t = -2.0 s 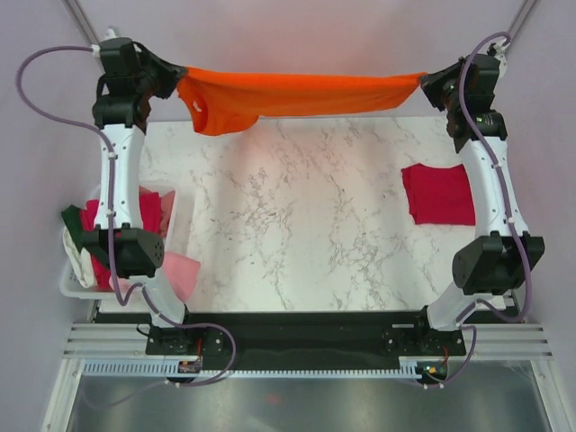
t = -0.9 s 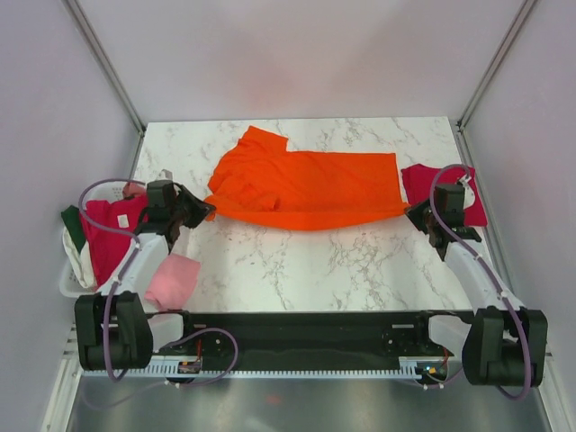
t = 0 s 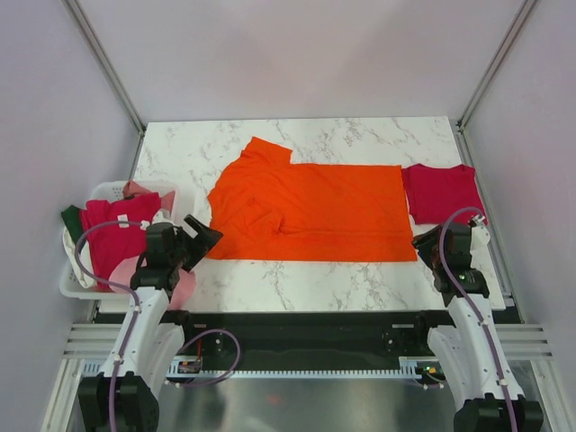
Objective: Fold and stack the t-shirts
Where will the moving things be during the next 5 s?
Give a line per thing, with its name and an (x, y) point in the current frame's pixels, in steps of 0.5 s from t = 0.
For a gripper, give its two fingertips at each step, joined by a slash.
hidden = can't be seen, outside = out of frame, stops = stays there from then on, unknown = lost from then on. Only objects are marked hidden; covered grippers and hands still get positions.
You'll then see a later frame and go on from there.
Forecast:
robot's left gripper: (202, 252)/(219, 234) (195, 199)/(215, 180) (213, 163)/(231, 147) (216, 143)/(231, 126) (236, 139)/(253, 126) (239, 145)/(256, 133) (239, 145)/(256, 134) (239, 147)/(257, 136) (240, 149)/(257, 139) (242, 151)/(255, 144) (244, 149)/(244, 149)
robot's right gripper: (415, 237)/(425, 249) (419, 186)/(430, 194) (401, 165)/(409, 170) (397, 153)/(405, 158) (386, 153)/(397, 158) (388, 162)/(399, 167) (388, 160)/(401, 166) (390, 164)/(403, 170) (392, 167)/(402, 171) (388, 168)/(388, 168) (385, 167)/(385, 167)

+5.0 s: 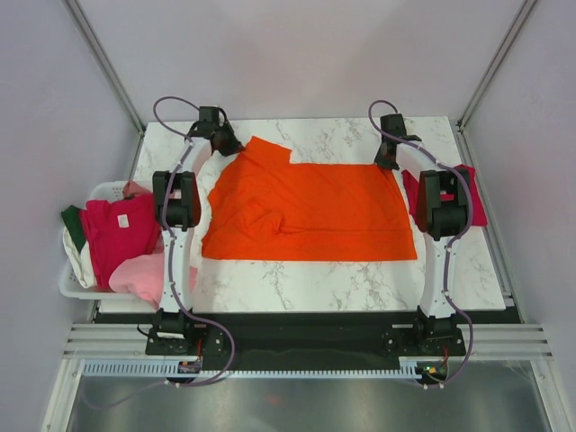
orange t-shirt: (303, 209) (299, 207) (299, 207) (299, 207) (299, 206) (300, 205) (302, 208) (304, 214) (304, 222) (304, 225) (306, 227)
robot's left gripper: (244, 149)/(244, 149) (234, 152)/(234, 152) (235, 151)/(235, 151) (236, 149)/(236, 149) (238, 149)/(238, 149) (241, 145)/(241, 145) (239, 142)/(239, 142) (240, 155)/(240, 155) (232, 176)/(232, 176) (228, 187)/(228, 187) (227, 211)/(227, 211)
robot's right gripper: (385, 167)/(385, 167) (383, 163)/(393, 167) (387, 157)/(397, 162) (386, 159)/(394, 162) (389, 160)/(389, 160) (392, 155)/(392, 155) (395, 156)/(395, 156) (398, 172)/(398, 172) (405, 184)/(405, 184) (408, 194)/(408, 194) (410, 204)/(410, 204)

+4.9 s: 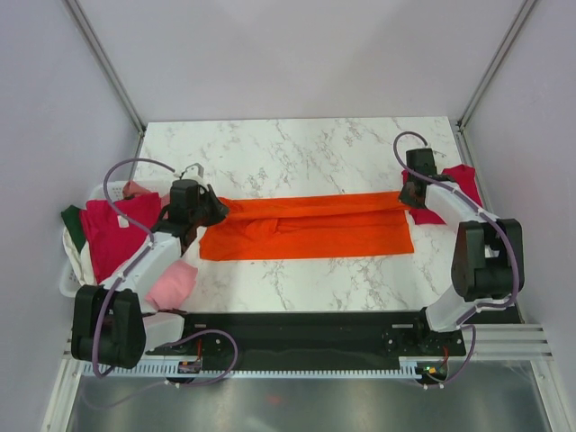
robot's left gripper: (227, 208)/(227, 208) (222, 232)/(233, 227) (222, 211)/(236, 204) (220, 213)/(232, 206) (217, 214)/(228, 207) (217, 213)/(228, 206) (217, 212)/(227, 206) (214, 204)/(225, 197) (227, 212)/(238, 206) stops
robot's right gripper: (410, 203)/(410, 203) (407, 211)/(420, 218) (326, 201)/(339, 202) (279, 207)/(290, 208) (267, 217)/(270, 218) (277, 238)/(280, 238) (291, 249)/(301, 249) (264, 210)/(276, 211) (243, 207)/(253, 209) (241, 225)/(249, 228) (251, 241)/(258, 243)

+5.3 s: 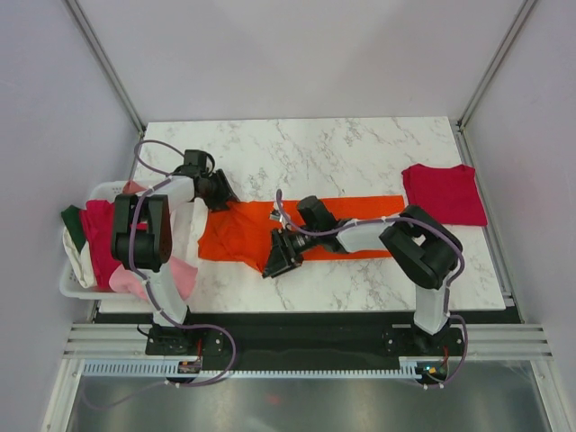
robot's left gripper: (228, 207)/(239, 201) (227, 207)/(237, 200) (217, 202)/(231, 194) (217, 233)/(232, 224) (211, 247)/(232, 232) (210, 241)/(231, 226) (213, 229)/(235, 217) (208, 218)/(232, 210) stops
robot's right gripper: (264, 275)/(272, 275) (273, 267)/(282, 263) (263, 252)/(274, 249) (287, 248)/(296, 245) (302, 232)/(312, 229) (295, 190)/(306, 187) (278, 180)/(292, 176) (271, 181)/(289, 174) (269, 184)/(286, 179) (266, 187)/(282, 184) (263, 202)/(273, 201)

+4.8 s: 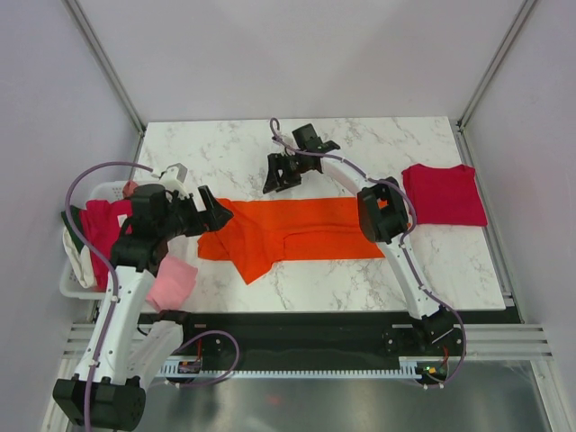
orange t-shirt: (301, 231) (301, 233) (309, 193) (329, 178) (334, 175) (334, 175) (334, 175) (333, 175) (327, 180) (309, 195) (309, 195)
robot's left gripper: (205, 218)/(231, 213) (204, 217)/(230, 213) (203, 217)/(229, 212) (202, 217)/(229, 212) (205, 218)/(231, 213) (205, 218)/(231, 213) (205, 218)/(231, 214) (205, 218)/(231, 214) (205, 219)/(231, 214) (211, 222)/(237, 218) (248, 252)/(269, 247)
robot's right gripper: (264, 193)/(276, 191) (268, 210)/(271, 210) (293, 158)/(293, 158) (334, 131)/(352, 141) (344, 168)/(363, 167) (359, 236)/(375, 233) (362, 244)/(376, 241) (360, 244)/(371, 242) (345, 256)/(345, 256) (268, 247)/(290, 243) (339, 256)/(355, 258)

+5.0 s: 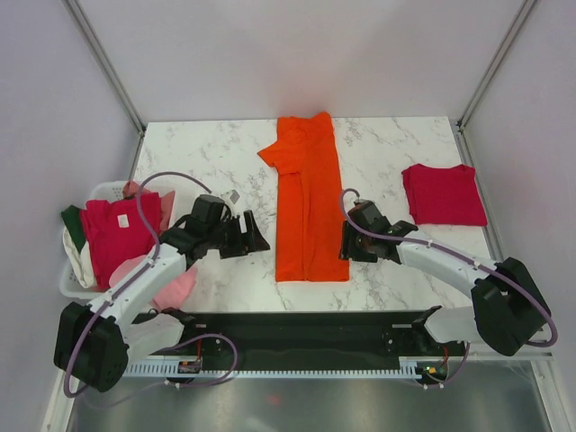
orange t-shirt: (309, 195) (309, 195) (310, 199) (310, 201) (309, 195) (308, 181) (308, 174) stops
robot's left gripper: (248, 252)/(269, 247) (264, 266)/(280, 261) (271, 279)/(281, 275) (281, 283)/(281, 283) (285, 265)/(285, 265) (281, 218)/(281, 218) (281, 183)/(281, 183) (268, 182)/(286, 166) (257, 209)/(278, 197) (267, 227)/(278, 221) (273, 228)/(283, 223)
robot's right gripper: (339, 256)/(355, 258) (344, 272)/(349, 273) (348, 279)/(348, 279) (347, 280)/(347, 280) (343, 259)/(343, 259) (339, 212)/(339, 212) (338, 181)/(338, 181) (329, 165)/(350, 174) (343, 193)/(361, 198) (340, 215)/(351, 219) (344, 220)/(344, 220)

